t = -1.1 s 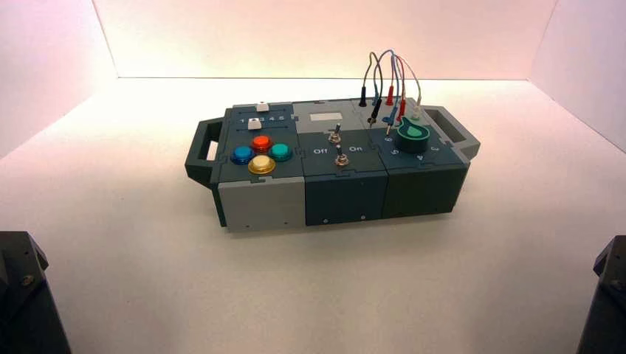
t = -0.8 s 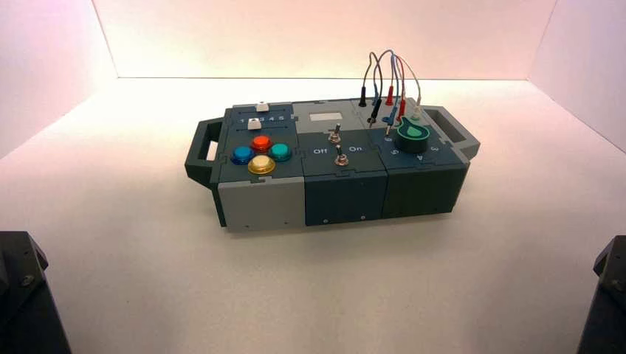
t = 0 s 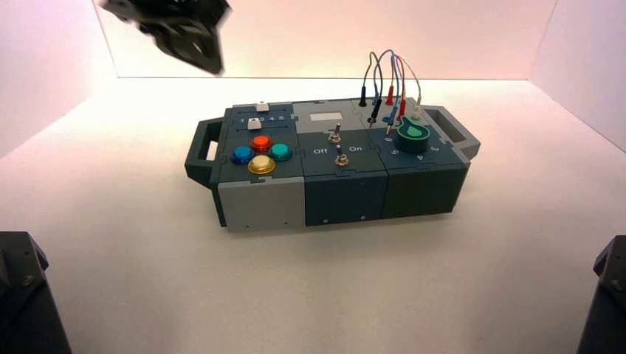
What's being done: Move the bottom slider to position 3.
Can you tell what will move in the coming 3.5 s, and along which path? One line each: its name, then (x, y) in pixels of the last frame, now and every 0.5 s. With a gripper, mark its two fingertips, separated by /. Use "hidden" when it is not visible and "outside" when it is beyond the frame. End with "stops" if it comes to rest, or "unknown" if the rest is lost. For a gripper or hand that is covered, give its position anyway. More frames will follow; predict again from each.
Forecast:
robot gripper: (217, 75)/(222, 72) (229, 111)/(234, 109) (230, 125)/(235, 123) (237, 124)/(242, 122) (242, 127)/(247, 125) (243, 128)/(248, 126) (246, 128)/(251, 126) (249, 130)/(254, 128)

